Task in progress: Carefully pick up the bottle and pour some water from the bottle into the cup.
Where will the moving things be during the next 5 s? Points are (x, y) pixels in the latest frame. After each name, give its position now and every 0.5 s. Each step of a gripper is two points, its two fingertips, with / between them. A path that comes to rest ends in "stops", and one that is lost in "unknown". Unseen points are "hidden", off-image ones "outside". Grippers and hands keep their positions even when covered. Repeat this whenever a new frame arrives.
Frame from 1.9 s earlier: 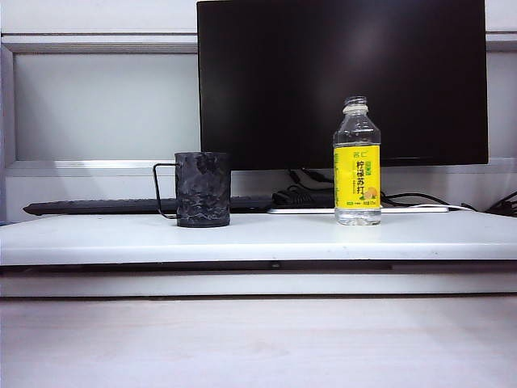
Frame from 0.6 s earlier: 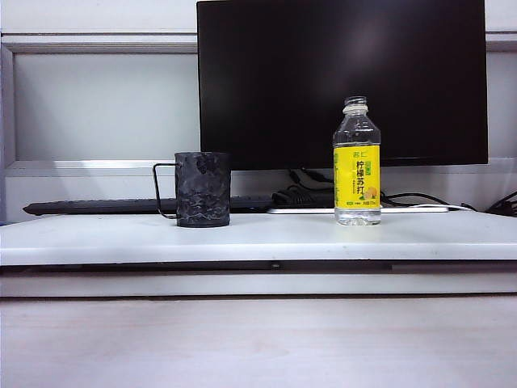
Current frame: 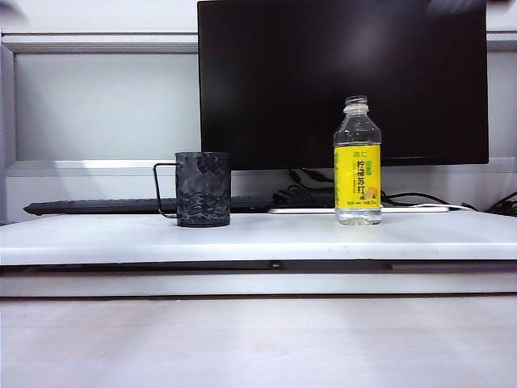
clear bottle with yellow label: (357, 162) (357, 162) (357, 162) (354, 162) (349, 162) (342, 158) (332, 138) (303, 123) (278, 124) (263, 128) (263, 134)
robot's left gripper: outside (127, 114)/(177, 84) (126, 131)/(178, 106) (130, 142)/(181, 118) (133, 142)/(184, 117) (133, 142)/(184, 117) (133, 142)/(184, 117) (135, 136)/(185, 110) (153, 131)/(201, 102) (155, 114)/(202, 85) (149, 119)/(198, 96)
robot's right gripper: outside (353, 120)/(399, 127) (346, 147)/(391, 152) (330, 171)/(374, 174) (335, 175)/(360, 177) (338, 174)/(356, 176) (328, 140)/(344, 140) (297, 134)/(312, 128) (276, 132)/(288, 120) (263, 140)/(273, 127) (262, 153)/(269, 137)

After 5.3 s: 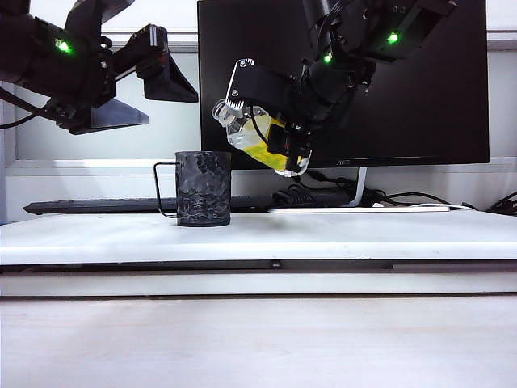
clear bottle with yellow label: (263, 138) (259, 130) (257, 123) (256, 135) (256, 129) (257, 121) (257, 118) (258, 117) (260, 114) (265, 109) (296, 112)
robot's left gripper: (148, 120)/(198, 98) (148, 128)/(197, 107) (147, 130)/(197, 108) (147, 130)/(197, 108) (148, 130)/(197, 109) (149, 129)/(198, 108) (150, 129)/(199, 108) (150, 129)/(199, 108) (150, 129)/(199, 108) (150, 129)/(199, 108) (144, 101)/(193, 76)
robot's right gripper: (269, 151)/(273, 133) (271, 147)/(273, 128) (267, 131)/(269, 111) (263, 145)/(262, 125) (262, 136)/(261, 116) (266, 128)/(265, 108) (267, 127)/(266, 106) (268, 127)/(267, 106) (267, 129)/(268, 109) (263, 124)/(277, 112) (297, 119)/(317, 117)

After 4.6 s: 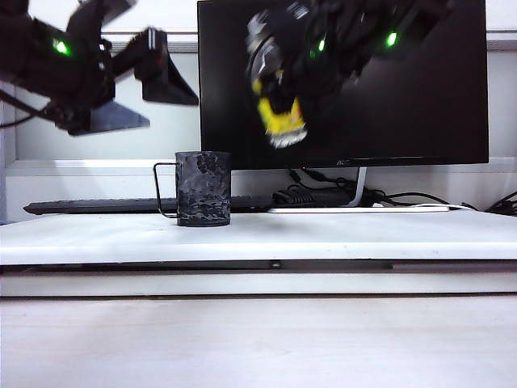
clear bottle with yellow label: (275, 92) (303, 120) (320, 150) (326, 162) stops
robot's left gripper: (149, 125)/(198, 103) (141, 99)/(190, 73) (135, 91)/(185, 64) (135, 94)/(185, 68) (135, 95)/(185, 68) (135, 97)/(185, 70) (102, 8)/outside outside outside outside outside
robot's right gripper: (270, 107)/(287, 100) (302, 128)/(322, 126) (315, 175)/(337, 175) (320, 183)/(342, 185) (316, 183)/(345, 184) (295, 186)/(348, 188) (315, 74)/(372, 82) outside (510, 6)/outside (491, 123)/outside outside

